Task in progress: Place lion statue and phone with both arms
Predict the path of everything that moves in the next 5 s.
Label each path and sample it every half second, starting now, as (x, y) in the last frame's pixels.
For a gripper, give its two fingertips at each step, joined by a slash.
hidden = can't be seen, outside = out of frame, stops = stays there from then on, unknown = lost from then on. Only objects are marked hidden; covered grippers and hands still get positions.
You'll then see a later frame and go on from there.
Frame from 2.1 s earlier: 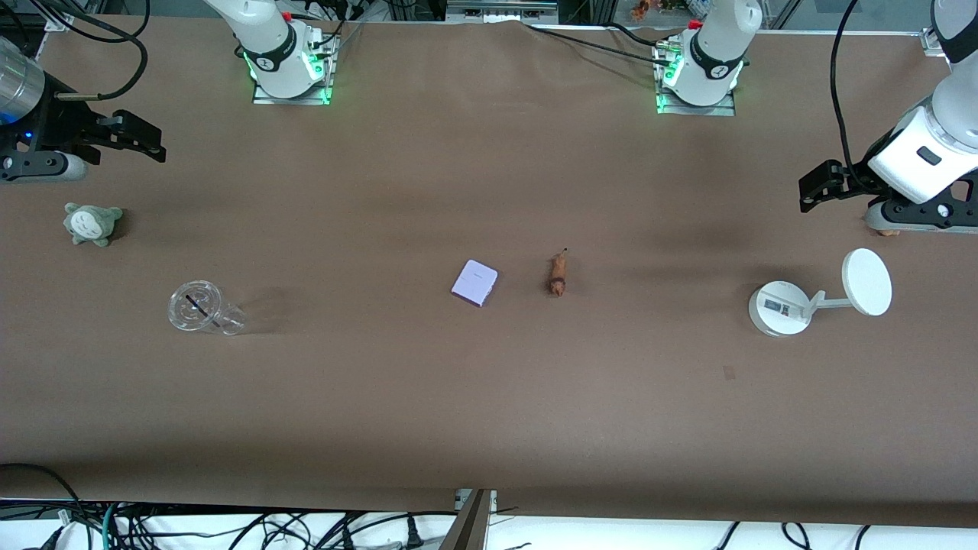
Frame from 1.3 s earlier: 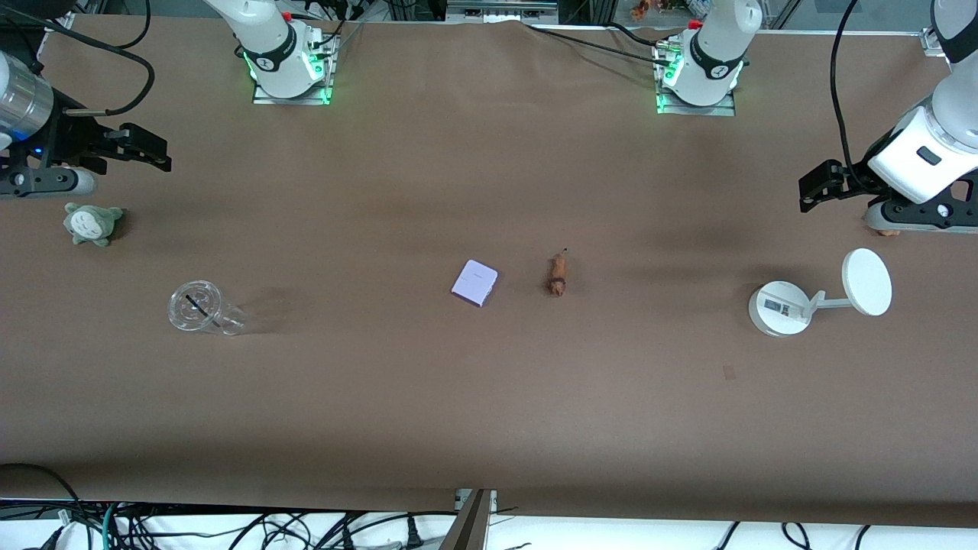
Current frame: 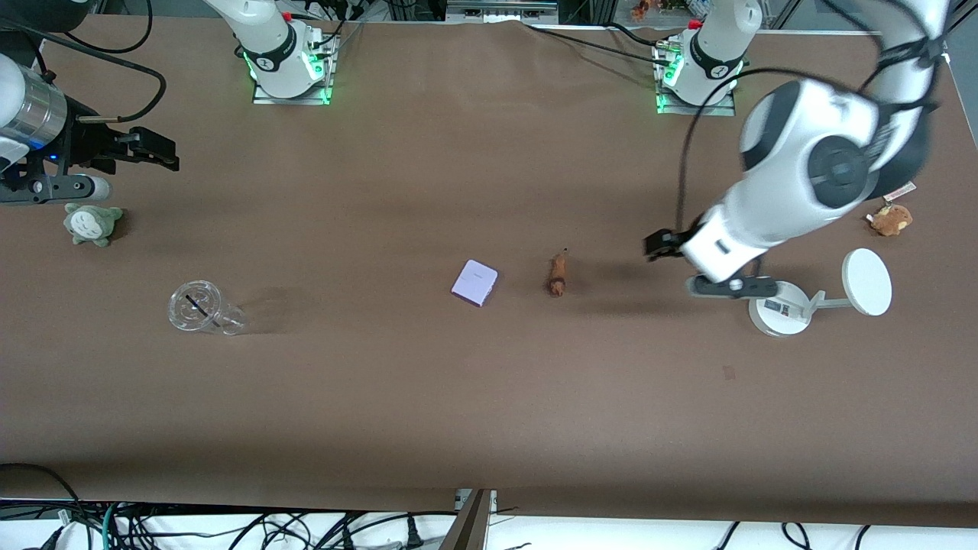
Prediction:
brown lion statue: (559, 273) hidden hidden hidden hidden hidden hidden hidden hidden hidden (723, 306)
robot's left gripper: (651, 255)/(700, 258) (560, 259)/(603, 265) (543, 273)/(583, 280) (543, 272)/(573, 278) (555, 275)/(569, 278) (661, 277)/(678, 278) (714, 293)/(730, 294) (713, 303)/(729, 304) (717, 310)/(733, 311) (714, 309)/(743, 311) (714, 299)/(763, 303)
robot's right gripper: (116, 168)/(174, 166) (117, 169)/(175, 166) (119, 170)/(177, 168) (121, 170)/(179, 168) (124, 171)/(182, 167) (126, 170)/(183, 167) (181, 182)/(237, 183) (298, 221)/(348, 232) (384, 266)/(427, 282) (425, 281)/(463, 297) (443, 284)/(480, 299)

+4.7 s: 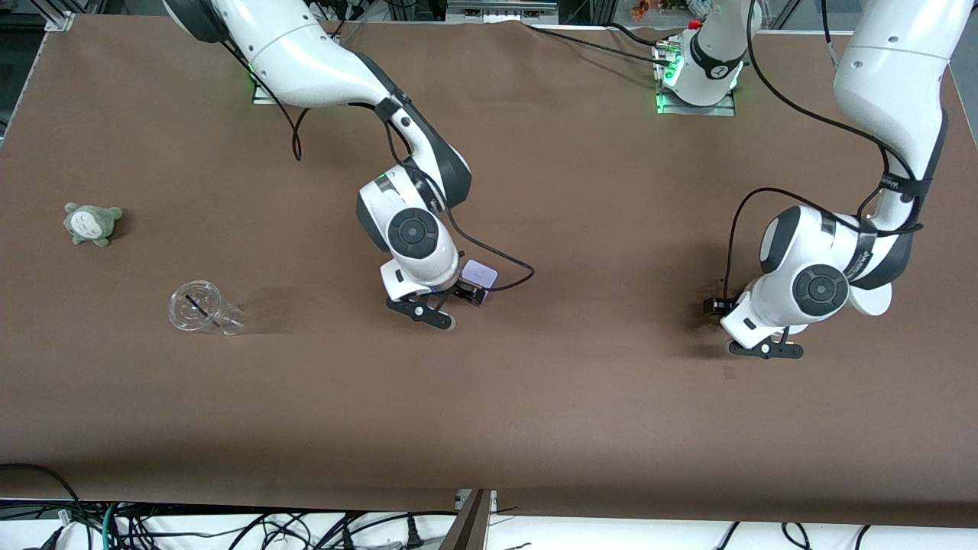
lavender folded phone: (475, 281) (475, 281) (475, 283) (475, 284) (454, 285) (348, 263) (306, 279) (268, 298) (265, 307) (272, 312) (279, 317)
robot's left gripper: (713, 310)/(751, 312) (720, 292)/(772, 296) (776, 259)/(838, 258) (822, 246)/(886, 250) (826, 214)/(891, 216) (825, 220)/(889, 221) (809, 218)/(871, 221) stops
robot's right gripper: (431, 284)/(469, 299) (448, 282)/(485, 297) (451, 282)/(487, 296) (454, 284)/(485, 296) (430, 287)/(465, 297) (316, 267)/(360, 273) (255, 283)/(298, 282) (237, 309)/(276, 306) (245, 317)/(282, 315) (251, 320)/(288, 318) (258, 324)/(294, 321)

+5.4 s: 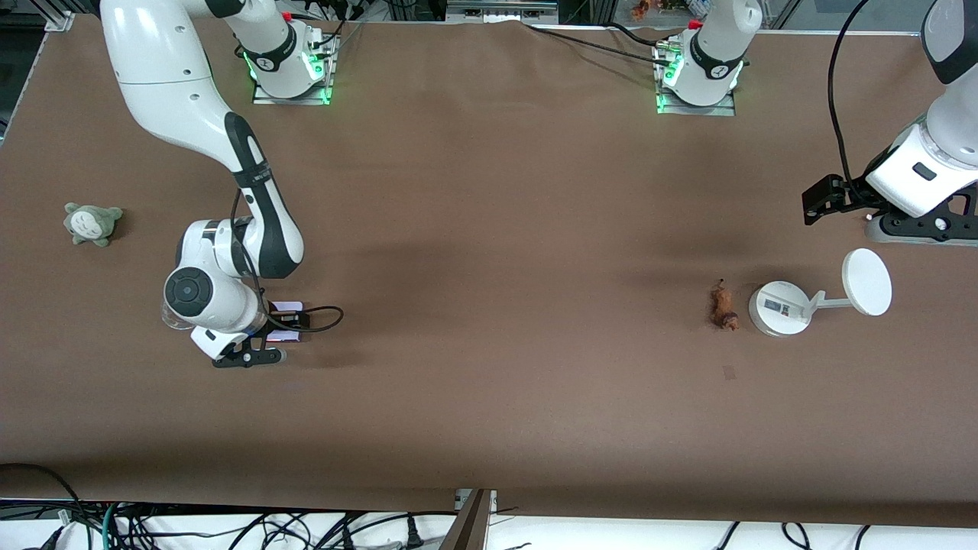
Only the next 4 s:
robot's right gripper: (265, 330)/(300, 327) (261, 332)/(302, 329) (242, 313)/(287, 309) (189, 238)/(241, 238) (157, 199)/(212, 205) (157, 200)/(212, 206) (138, 194)/(192, 202) (87, 174)/(140, 181) (75, 163)/(132, 168)

